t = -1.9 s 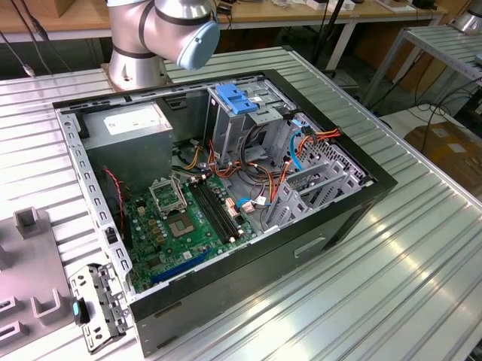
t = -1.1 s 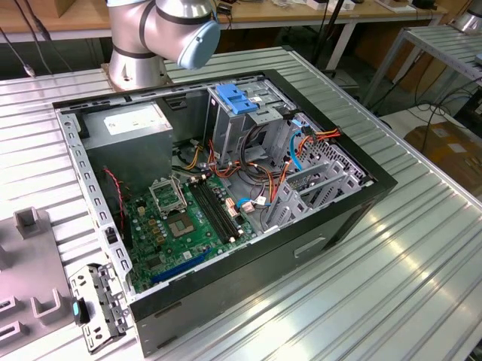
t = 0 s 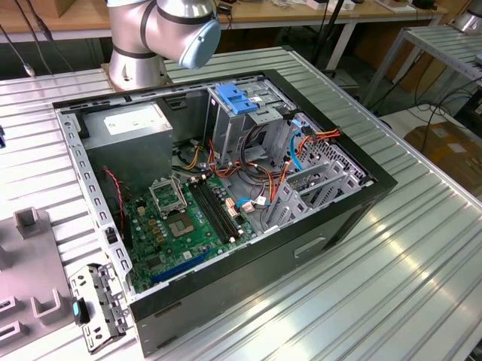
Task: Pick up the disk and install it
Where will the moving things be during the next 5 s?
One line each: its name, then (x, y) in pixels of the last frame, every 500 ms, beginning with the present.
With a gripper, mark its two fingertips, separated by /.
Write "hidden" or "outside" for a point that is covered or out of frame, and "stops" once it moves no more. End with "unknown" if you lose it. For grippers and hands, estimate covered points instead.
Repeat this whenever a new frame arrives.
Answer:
hard drive in blue caddy: (1, 137) (9, 120) (16, 100) (20, 89) (27, 86) (33, 83) (40, 80) (49, 79) (58, 78) (68, 77) (84, 74)
gripper: outside outside outside outside outside outside outside (1, 52)/(5, 66) (15, 50)/(20, 65) (29, 49)/(34, 63) (47, 47)/(53, 61)

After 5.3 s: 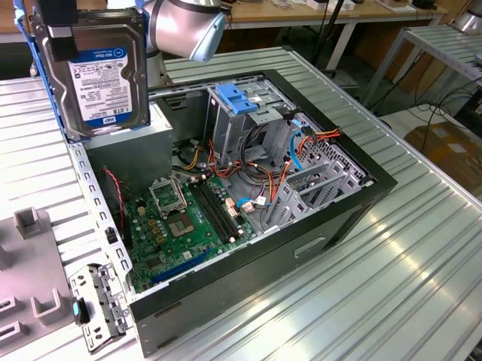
hard drive in blue caddy: (94, 73) (107, 72) (120, 70) (135, 69) (150, 67) (165, 66) (180, 65) (187, 65) (193, 65) (196, 66) (197, 66)
gripper: (64, 46)/(71, 59) (78, 45)/(86, 58) (93, 44)/(101, 56) (113, 42)/(121, 55) (126, 41)/(134, 54) (143, 40)/(152, 52) (157, 39)/(166, 51) (167, 39)/(177, 50) (172, 41)/(182, 52) stops

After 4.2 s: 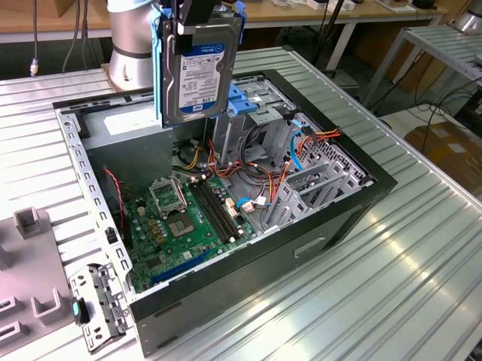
hard drive in blue caddy: (196, 65) (197, 66) (198, 66) (199, 67) (200, 67) (202, 68) (204, 70) (206, 73) (209, 76) (212, 78) (215, 81)
gripper: (174, 41)/(184, 52) (175, 41)/(185, 52) (176, 42)/(185, 53) (176, 42)/(186, 53) (177, 43)/(187, 54) (179, 44)/(189, 56) (181, 46)/(191, 57) (184, 48)/(194, 60) (187, 51)/(197, 63) (189, 53)/(199, 65) (191, 55)/(202, 68)

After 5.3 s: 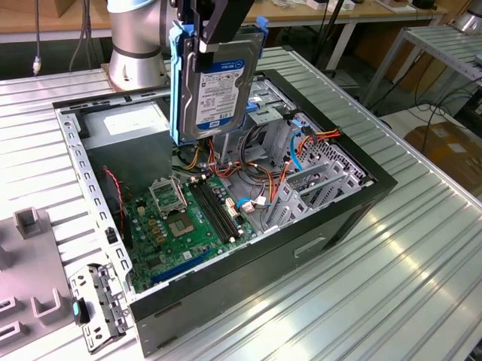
hard drive in blue caddy: (216, 82) (219, 85) (223, 89) (228, 92) (233, 97) (236, 100) (238, 102) (240, 104) (243, 106) (248, 112) (252, 117)
gripper: (193, 57)/(204, 70) (196, 60)/(207, 72) (200, 64)/(212, 77) (203, 66)/(214, 79) (209, 71)/(221, 85) (213, 74)/(225, 88) (217, 78)/(229, 92) (218, 79)/(231, 93) (219, 79)/(231, 93) (220, 80)/(232, 94) (230, 92)/(244, 107)

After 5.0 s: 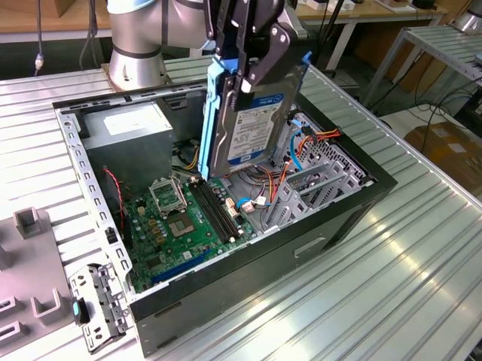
hard drive in blue caddy: (252, 117) (261, 117) (271, 116) (280, 116) (288, 115) (292, 114) (292, 114) (294, 115) (298, 117) (306, 117) (315, 117)
gripper: (230, 92)/(244, 107) (242, 94)/(256, 109) (253, 92)/(266, 107) (262, 90)/(275, 104) (270, 88)/(283, 102) (275, 87)/(288, 101) (275, 87)/(288, 101) (275, 87)/(288, 101) (279, 92)/(292, 106) (289, 92)/(302, 106) (296, 92)/(310, 106)

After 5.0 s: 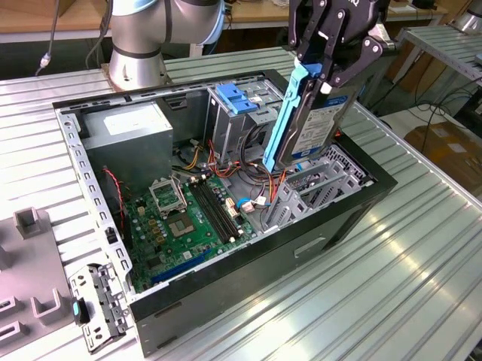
hard drive in blue caddy: (315, 117) (315, 117) (316, 118) (317, 119) (319, 120) (324, 122) (327, 126) (328, 127) stops
gripper: (296, 92)/(310, 106) (303, 91)/(317, 105) (303, 91)/(317, 105) (303, 92)/(317, 106) (309, 96)/(323, 110) (316, 97)/(330, 110) (320, 102)/(333, 115) (321, 104)/(334, 117) (321, 104)/(334, 117) (321, 104)/(335, 117) (324, 103)/(338, 116)

